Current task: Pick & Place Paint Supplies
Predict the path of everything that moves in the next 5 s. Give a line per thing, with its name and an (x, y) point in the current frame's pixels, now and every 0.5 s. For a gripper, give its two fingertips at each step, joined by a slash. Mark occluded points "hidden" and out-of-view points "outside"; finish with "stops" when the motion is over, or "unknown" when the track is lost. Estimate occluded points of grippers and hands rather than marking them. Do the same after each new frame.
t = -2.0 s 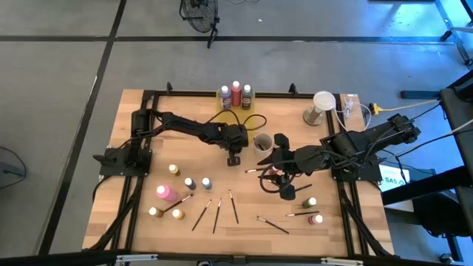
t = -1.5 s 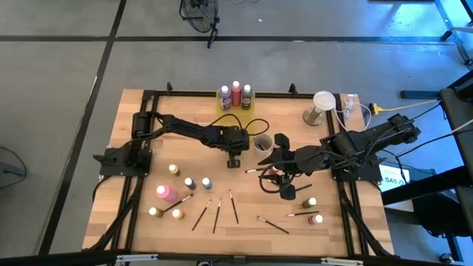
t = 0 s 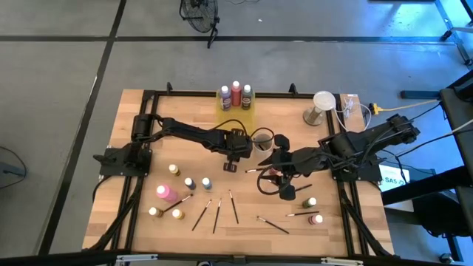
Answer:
thin black paintbrush: hidden hidden hidden (224, 152) hidden hidden hidden (222, 137) stops
robot's left gripper: (241, 150)/(240, 154) (241, 148)/(240, 154) (238, 152)/(238, 155) (238, 153)/(238, 153) (231, 143)/(231, 143) (233, 138)/(233, 138) (226, 124)/(226, 124) (226, 129)/(226, 129) (226, 132)/(226, 132) stops
robot's right gripper: (259, 178)/(259, 166) (258, 178)/(258, 166) (258, 178)/(257, 166) (257, 178)/(257, 166) (258, 178)/(257, 166) (256, 172)/(256, 160) (248, 143)/(252, 132) (235, 131)/(239, 121) (223, 143)/(226, 132) (220, 143)/(222, 133) (221, 139)/(221, 137)

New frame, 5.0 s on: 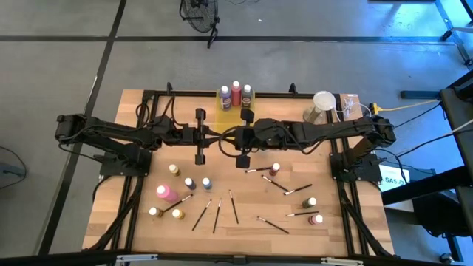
thin black paintbrush: (224, 140) hidden hidden hidden hidden hidden hidden hidden hidden (266, 143) (267, 143)
robot's left gripper: (226, 136)/(226, 136) (226, 134)/(226, 136) (216, 115)/(218, 124) (217, 118)/(220, 126) (218, 120)/(220, 128) (218, 120)/(220, 129) (218, 121)/(220, 129) (218, 126)/(219, 133) stops
robot's right gripper: (221, 139)/(221, 137) (223, 139)/(223, 138) (251, 130)/(251, 130) (259, 129)/(260, 128) (257, 136)/(258, 136) (259, 142)/(260, 140) (256, 138)/(261, 131) (258, 161)/(259, 150) (276, 164)/(281, 157) (275, 169)/(280, 161) (274, 172)/(278, 164)

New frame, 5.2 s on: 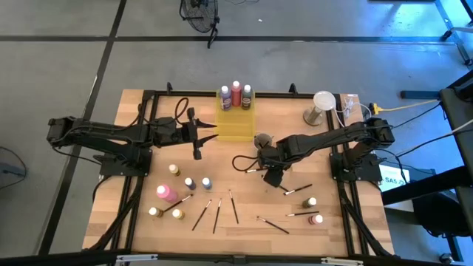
robot's right gripper: (273, 172)/(278, 164) (275, 170)/(279, 164) (276, 171)/(278, 166) (289, 167)/(292, 162) (278, 125)/(281, 120) (254, 105)/(257, 100) (245, 111)/(248, 107) (244, 119)/(246, 115) (245, 120)/(247, 117) stops

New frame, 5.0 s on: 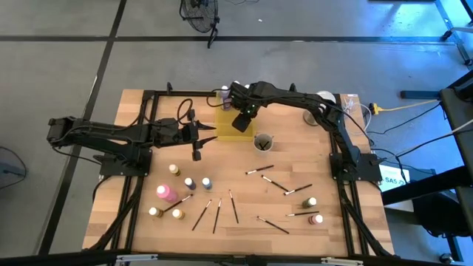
robot's left gripper: (217, 129)/(218, 136) (216, 129)/(217, 137) (216, 129)/(217, 137) (216, 129)/(217, 137) (216, 130)/(217, 138) (216, 132)/(217, 139) (216, 132)/(217, 139) (220, 140)/(219, 148) (213, 147)/(211, 156) (201, 157)/(198, 166) (198, 174)/(194, 183)
robot's right gripper: (243, 124)/(246, 120) (243, 125)/(247, 120) (244, 127)/(249, 121) (245, 124)/(249, 117) (251, 142)/(255, 134) (248, 163)/(248, 153) (255, 163)/(255, 153) (253, 156)/(255, 147) (253, 157)/(257, 148) (258, 188)/(262, 179) (258, 224)/(261, 213)

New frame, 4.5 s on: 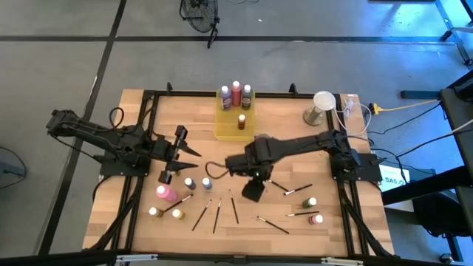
robot's left gripper: (201, 157)/(198, 166) (198, 174)/(194, 183) (200, 176)/(196, 185) stops
robot's right gripper: (258, 188)/(262, 179) (258, 224)/(261, 213) (256, 225)/(260, 215) (257, 219)/(261, 210) stops

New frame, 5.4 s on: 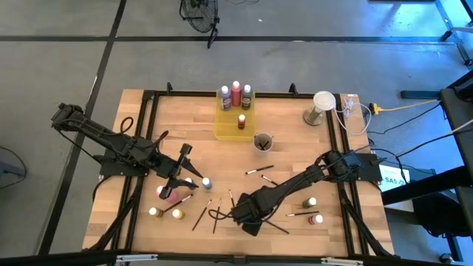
thin black paintbrush: (273, 225) (274, 224) (286, 225) hidden hidden hidden hidden (298, 137) (282, 144) hidden hidden
robot's left gripper: (203, 179)/(199, 187) (203, 179)/(199, 187) (203, 179)/(199, 187) (203, 179)/(199, 187) (203, 179)/(199, 188) (203, 180)/(199, 188) (203, 180)/(199, 188) (203, 180)/(199, 188) (203, 180)/(199, 188) (200, 186)/(195, 194) (199, 195)/(195, 203)
robot's right gripper: (257, 220)/(261, 213) (260, 218)/(260, 217) (267, 219)/(267, 219) (271, 208)/(271, 208) (255, 161)/(255, 161) (265, 128)/(265, 127) (285, 114)/(285, 114) (305, 128)/(305, 128) (283, 152)/(283, 152) (276, 132)/(276, 132) (267, 128)/(267, 128)

